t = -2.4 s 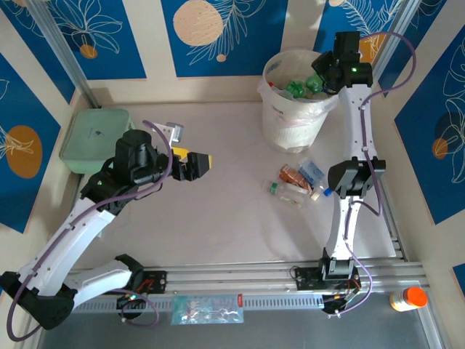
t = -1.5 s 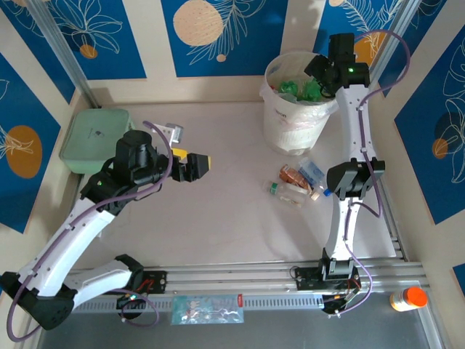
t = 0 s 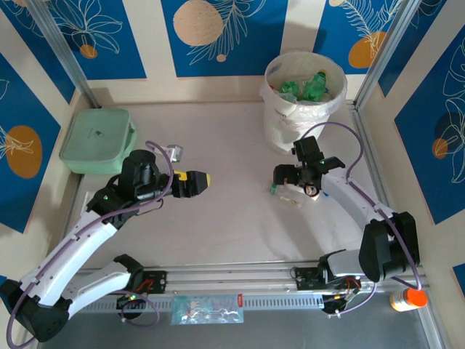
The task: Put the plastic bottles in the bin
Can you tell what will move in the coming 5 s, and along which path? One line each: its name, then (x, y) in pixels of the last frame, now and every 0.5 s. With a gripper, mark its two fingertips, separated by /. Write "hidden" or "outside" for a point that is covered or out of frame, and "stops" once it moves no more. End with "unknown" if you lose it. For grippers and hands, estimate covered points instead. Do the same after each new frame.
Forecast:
clear bottle with green neck band: (288, 193) hidden hidden hidden hidden (256, 196) hidden (267, 153) (318, 91) (305, 72) (299, 80)
robot's left gripper: (189, 176)/(208, 177) (189, 177)/(208, 179) (194, 178)/(213, 180) (201, 173)/(220, 174) (202, 168)/(220, 168) (204, 156)/(221, 156) (216, 137)/(233, 132) (202, 139)/(218, 138) (205, 140)/(222, 139) (212, 140)/(230, 139) (217, 135)/(234, 134)
robot's right gripper: (280, 178)/(306, 179) (279, 185)/(304, 186) (264, 197)/(289, 194) (259, 210)/(279, 206) (257, 207)/(271, 202) (248, 207)/(262, 203) (247, 205)/(262, 202) (258, 179)/(275, 177) (297, 122)/(314, 126) (288, 89)/(302, 95) (283, 89)/(302, 96)

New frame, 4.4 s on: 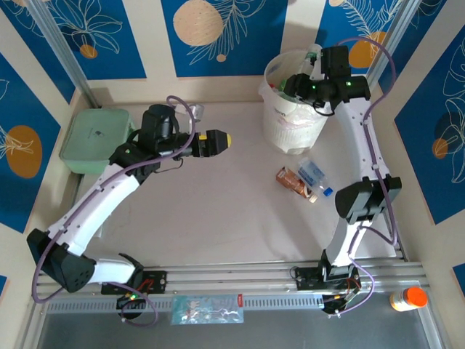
clear bottle with green neck band: (307, 70) (299, 79) (297, 85) stops
brown label bottle: (295, 183) (296, 182) (295, 183) (296, 183) (296, 182) (296, 183) (296, 184) (291, 186) (285, 190) (286, 193) (283, 201)
robot's left gripper: (211, 140)/(229, 139) (217, 136)/(234, 135) (216, 133)/(234, 132) (206, 136)/(223, 136) (202, 162)/(220, 162) (205, 164)/(223, 164) (207, 163)/(225, 163) (213, 152)/(231, 151) (212, 154)/(230, 154) (209, 156)/(226, 156) (206, 158)/(224, 158)
robot's right gripper: (288, 91)/(302, 96) (283, 90)/(301, 97) (284, 83)/(307, 91) (291, 119)/(314, 125) (289, 185)/(313, 188) (279, 180)/(304, 178) (277, 179)/(298, 174) (276, 180)/(291, 176) (269, 183)/(284, 178) (271, 183)/(285, 179) (269, 191)/(286, 187)

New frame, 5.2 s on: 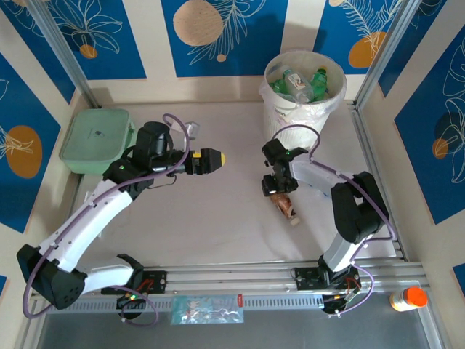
brown label bottle: (283, 204) (289, 162) (316, 100) (337, 70) (334, 75) (325, 84) stops
clear bottle with blue cap: (314, 176) (314, 176) (314, 176) (314, 176) (314, 176) (314, 176) (314, 176) (314, 176) (314, 176) (314, 177) (305, 185)
robot's left gripper: (206, 158)/(223, 158) (202, 155)/(219, 156) (203, 147)/(221, 148) (203, 146)/(221, 145) (202, 145)/(220, 145) (203, 144)/(221, 143) (199, 142)/(218, 142) (198, 153)/(216, 153) (199, 161)/(216, 160) (200, 163)/(216, 163) (201, 165)/(216, 165)
robot's right gripper: (271, 192)/(284, 189) (274, 161)/(288, 158) (325, 72)/(338, 79) (351, 40)/(361, 49) (340, 58)/(350, 66) (318, 68)/(336, 79) (318, 72)/(341, 82) (305, 138)/(326, 145) (310, 156)/(328, 169) (302, 157)/(322, 168) (288, 172)/(310, 175)

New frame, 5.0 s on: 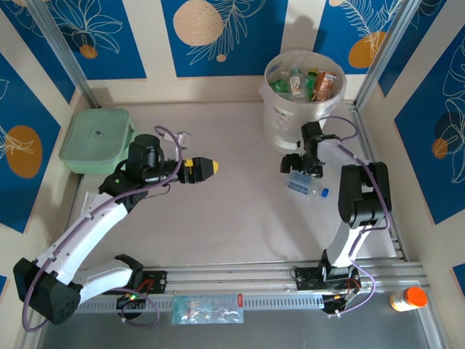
clear bottle with blue cap: (305, 185) (307, 187) (307, 186) (307, 186) (311, 175) (316, 164) (319, 139) (311, 77) (298, 64) (294, 64) (294, 59)
robot's left gripper: (201, 165)/(216, 165) (201, 164)/(216, 164) (202, 164)/(217, 163) (203, 164)/(217, 162) (202, 162)/(217, 160) (200, 159)/(216, 158) (197, 153)/(214, 154) (197, 150)/(214, 151) (199, 150)/(217, 150) (200, 148)/(217, 148) (198, 146)/(216, 147)
robot's right gripper: (288, 172)/(310, 175) (302, 161)/(325, 175) (312, 174)/(316, 199) (310, 177)/(308, 195) (310, 178)/(308, 192) (313, 176)/(313, 188) (324, 135)/(329, 147) (311, 57)/(317, 67) (302, 54)/(306, 66) (301, 52)/(307, 70) (304, 52)/(310, 71)

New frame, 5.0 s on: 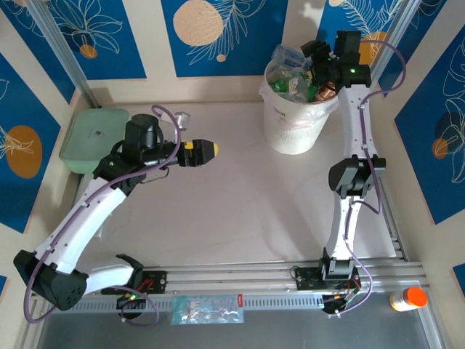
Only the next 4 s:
robot's left gripper: (198, 147)/(216, 147) (184, 143)/(205, 148) (162, 142)/(189, 150) (138, 161)/(165, 168) (135, 176)/(160, 178) (140, 161)/(164, 163) stops
robot's right gripper: (304, 52)/(310, 71) (298, 69)/(307, 82) (277, 146)/(301, 134) (297, 173)/(322, 171) (305, 167)/(328, 170) (293, 157)/(317, 156) (294, 160)/(317, 159) stops

